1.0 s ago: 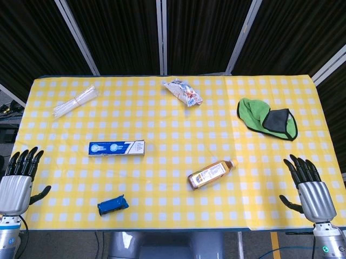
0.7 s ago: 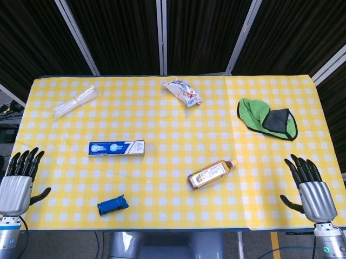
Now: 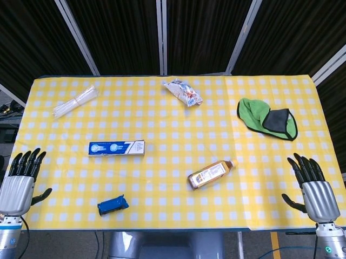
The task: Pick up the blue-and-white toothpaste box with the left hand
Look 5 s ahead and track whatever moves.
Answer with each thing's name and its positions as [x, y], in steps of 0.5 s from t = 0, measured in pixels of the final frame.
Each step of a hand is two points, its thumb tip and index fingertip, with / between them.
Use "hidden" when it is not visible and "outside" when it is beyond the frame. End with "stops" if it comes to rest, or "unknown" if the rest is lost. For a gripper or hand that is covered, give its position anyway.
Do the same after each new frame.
blue-and-white toothpaste box: [117, 148] [117, 148] [117, 148] [117, 148] [117, 148] [122, 144] [121, 135] [120, 126] [116, 113] [115, 118] [117, 134]
blue-and-white toothpaste tube: hidden hidden hidden hidden hidden hidden hidden hidden [159, 142] [156, 141] [145, 151]
left robot hand: [51, 189]/[45, 152] [57, 180]/[54, 143] [71, 167]/[75, 135] [86, 160]/[94, 133] [96, 159]/[102, 136] [102, 156]/[107, 135] [97, 145]/[105, 124] [90, 129]/[107, 111] [69, 121]/[118, 103] [71, 127]/[111, 106] [83, 137]/[103, 118]
right robot hand: [283, 195]/[288, 158] [283, 194]/[288, 158] [284, 193]/[291, 156] [285, 192]/[292, 155] [286, 192]/[293, 155] [285, 192]/[293, 155] [286, 192]/[295, 155] [289, 192]/[299, 154] stops

